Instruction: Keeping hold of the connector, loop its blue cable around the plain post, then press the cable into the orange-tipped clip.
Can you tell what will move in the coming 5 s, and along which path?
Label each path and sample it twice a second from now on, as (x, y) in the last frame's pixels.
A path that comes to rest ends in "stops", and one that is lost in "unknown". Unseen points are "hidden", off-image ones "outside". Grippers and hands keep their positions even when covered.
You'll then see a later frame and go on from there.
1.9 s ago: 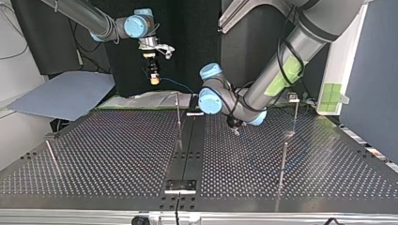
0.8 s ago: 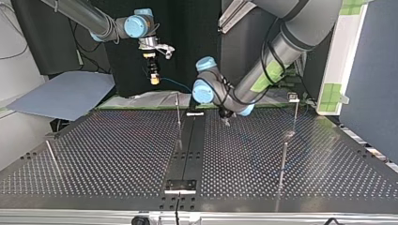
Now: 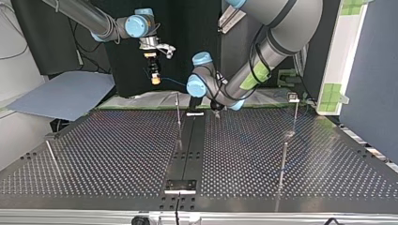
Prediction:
robot's left gripper: (221, 114) (216, 111) (220, 105) (218, 100) (211, 105) (204, 101) (201, 100) (204, 97) (204, 96) (205, 102) (208, 101)

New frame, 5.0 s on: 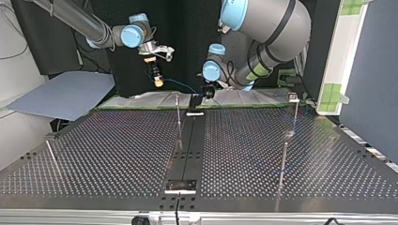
blue cable with connector: (246, 131) (244, 129) (243, 128) (241, 127) (239, 126) (238, 127) (237, 127) (236, 128) (234, 130) (232, 131) (230, 132)
robot's left gripper: (207, 101) (211, 97) (208, 96) (209, 86) (201, 84) (197, 87) (193, 91) (191, 94) (191, 102) (191, 110) (193, 118)
robot's right gripper: (159, 82) (153, 83) (152, 83) (150, 83) (146, 83) (136, 83) (135, 89) (135, 90) (134, 92) (133, 98) (131, 109)

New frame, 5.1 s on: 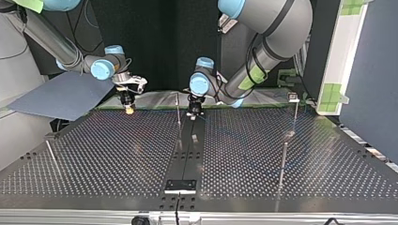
robot's left gripper: (193, 119) (195, 118) (197, 114) (192, 104) (184, 95) (183, 88) (181, 87) (183, 86) stops
robot's right gripper: (131, 109) (131, 109) (131, 108) (132, 108) (133, 107) (134, 107) (134, 107) (134, 107) (134, 107) (135, 106) (139, 99)

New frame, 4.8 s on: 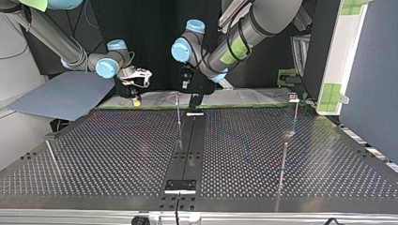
robot's left gripper: (186, 84) (187, 84) (188, 82) (195, 78) (197, 78) (199, 76) (200, 76) (194, 80) (199, 94) (200, 107) (202, 117)
robot's right gripper: (137, 101) (141, 95) (146, 91) (150, 84) stops

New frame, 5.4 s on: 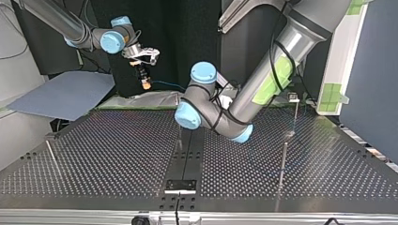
robot's left gripper: (203, 121) (207, 102) (204, 97) (202, 99) (202, 104) (204, 96) (204, 94) (202, 88) (203, 87) (207, 84) (208, 80)

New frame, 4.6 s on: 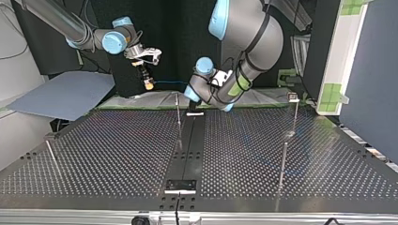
robot's left gripper: (207, 82) (208, 80) (210, 78) (214, 76) (214, 74) (214, 74) (211, 72) (207, 69) (205, 82) (208, 84) (207, 90)

